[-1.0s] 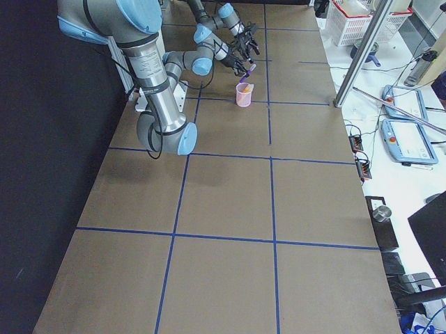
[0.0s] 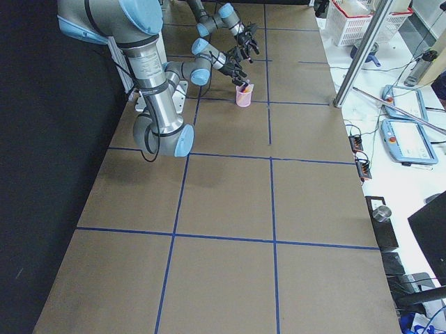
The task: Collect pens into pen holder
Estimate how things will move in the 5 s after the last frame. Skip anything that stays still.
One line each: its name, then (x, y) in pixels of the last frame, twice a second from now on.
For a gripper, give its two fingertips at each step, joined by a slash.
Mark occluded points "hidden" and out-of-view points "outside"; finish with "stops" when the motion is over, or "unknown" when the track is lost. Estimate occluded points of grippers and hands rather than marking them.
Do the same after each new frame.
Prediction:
robot's left gripper: (258, 54)/(252, 62) (259, 48)/(254, 56) (259, 29)/(254, 36) (256, 2)/(253, 9) outside outside outside outside stops
robot's right gripper: (246, 77)/(247, 85) (248, 80)/(250, 92) (261, 107)/(264, 121) (268, 150)/(271, 169) (258, 201)/(263, 224) (247, 226)/(251, 252) (243, 231)/(247, 257) (241, 226)/(245, 251) (235, 209)/(240, 234) (231, 207)/(237, 231) (230, 208)/(235, 232)

